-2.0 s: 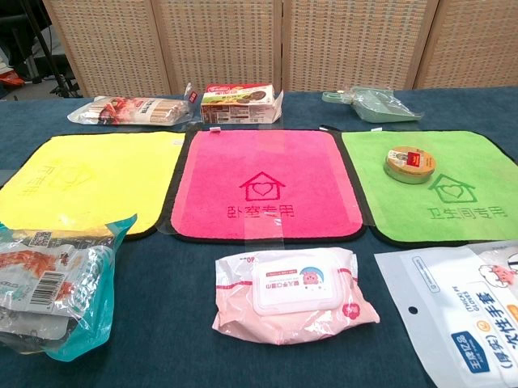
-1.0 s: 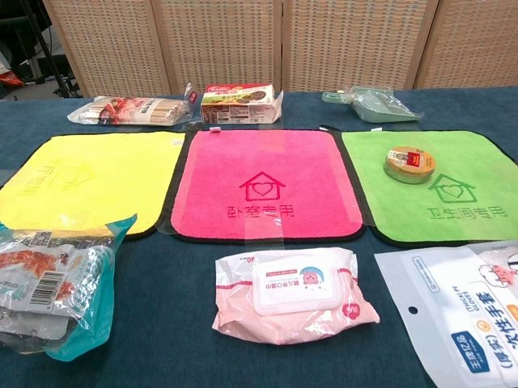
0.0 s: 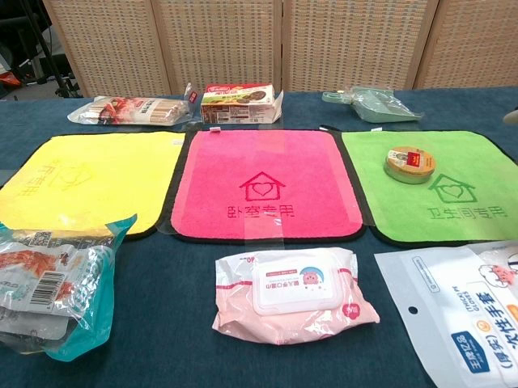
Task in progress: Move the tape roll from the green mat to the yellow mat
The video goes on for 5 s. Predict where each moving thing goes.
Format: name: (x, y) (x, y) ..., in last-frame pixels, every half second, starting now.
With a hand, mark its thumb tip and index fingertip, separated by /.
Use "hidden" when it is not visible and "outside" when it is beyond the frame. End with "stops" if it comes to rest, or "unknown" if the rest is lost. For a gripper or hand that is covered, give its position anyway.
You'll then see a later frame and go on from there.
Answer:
round yellow tape roll with red label: (410, 165) (410, 165) (410, 165) (410, 165) (410, 165) (410, 165) (406, 165) (398, 163) (395, 162) (392, 164) (386, 167)
right robot hand: (516, 174)/(504, 120) (497, 142)/(488, 92) (467, 119)/(468, 94) (454, 141)/(454, 118) (436, 151)/(434, 130) (417, 156)/(413, 135) (405, 157)/(402, 136) (397, 161)/(392, 140) (396, 157)/(392, 135) (397, 155)/(393, 134) (389, 164)/(380, 143)

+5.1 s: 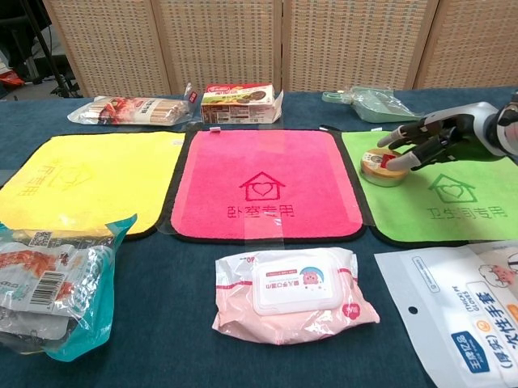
round yellow tape roll with red label: (384, 167) (372, 173) (358, 176) (339, 184) (323, 192) (305, 201) (292, 209) (287, 212) stops
left robot hand: outside outside outside outside outside outside outside outside outside (6, 212)/(49, 124) (107, 160)/(161, 106)
right robot hand: (388, 166)/(378, 145) (373, 169)/(364, 147) (339, 179)/(352, 159) (342, 187)/(333, 161) (323, 192)/(316, 166) (305, 207)/(299, 179) (299, 199)/(293, 169) (344, 176)/(331, 140) (395, 167)/(373, 125) outside outside

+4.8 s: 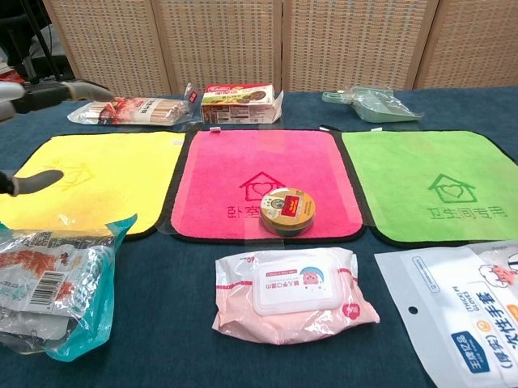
round yellow tape roll with red label: (287, 212) (287, 212) (287, 212) (287, 212) (283, 210) (262, 200) (228, 188) (173, 179) (106, 178) (79, 179) (79, 179)
left robot hand: (61, 174)/(113, 98) (174, 139)/(233, 119) (255, 150)/(315, 158) (277, 188)/(332, 200) (265, 211)/(316, 224) (239, 209)/(287, 222) (203, 199)/(250, 211) (148, 182)/(195, 193) (74, 171)/(127, 181) (9, 162)/(64, 151) (6, 166)/(49, 83)

